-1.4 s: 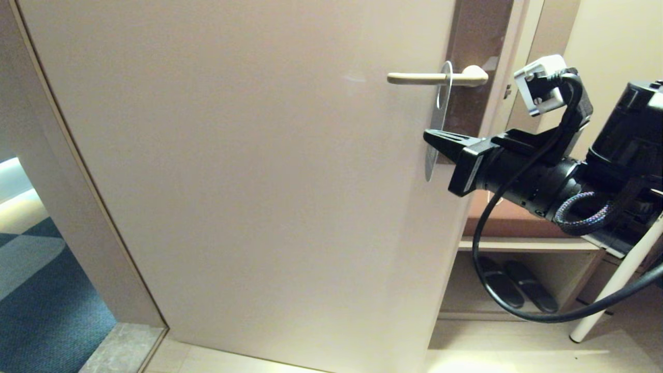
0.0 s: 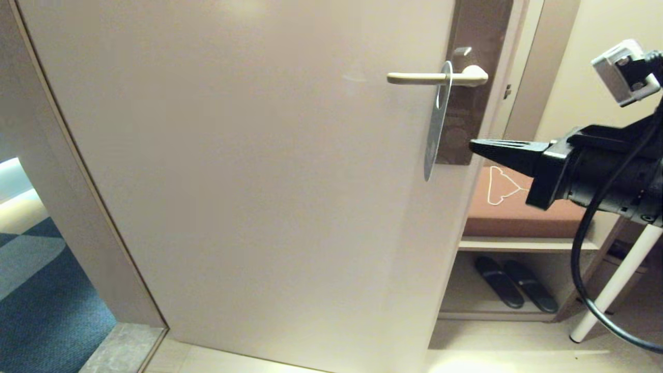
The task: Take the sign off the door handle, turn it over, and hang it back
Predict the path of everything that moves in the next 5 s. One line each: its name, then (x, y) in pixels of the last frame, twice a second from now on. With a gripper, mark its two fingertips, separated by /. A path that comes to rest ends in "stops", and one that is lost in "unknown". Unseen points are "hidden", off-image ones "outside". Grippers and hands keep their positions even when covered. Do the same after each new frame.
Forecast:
blue do-not-disturb door sign: (438, 121) (438, 121) (439, 121) (448, 121) (459, 121) (470, 121) stops
robot's right gripper: (470, 133)/(471, 133) (433, 129)/(434, 129) (399, 126)/(400, 125) (403, 128)/(404, 128) (426, 118)/(427, 118) (448, 115)/(449, 115) (461, 114)/(462, 114) (475, 114)/(476, 114) (482, 112)/(483, 112) (485, 124)/(486, 124) (488, 129)/(489, 129)

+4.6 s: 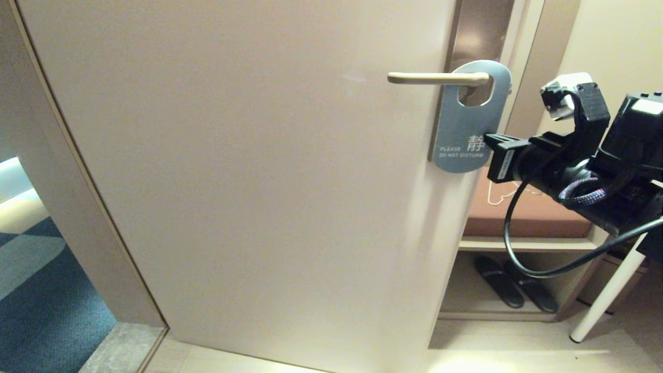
robot's right gripper: (486, 127)/(487, 127) (490, 129)/(491, 129) (516, 166)/(517, 166) (573, 240)/(574, 239) (617, 298)/(618, 298) (643, 332)/(644, 332) outside outside stops

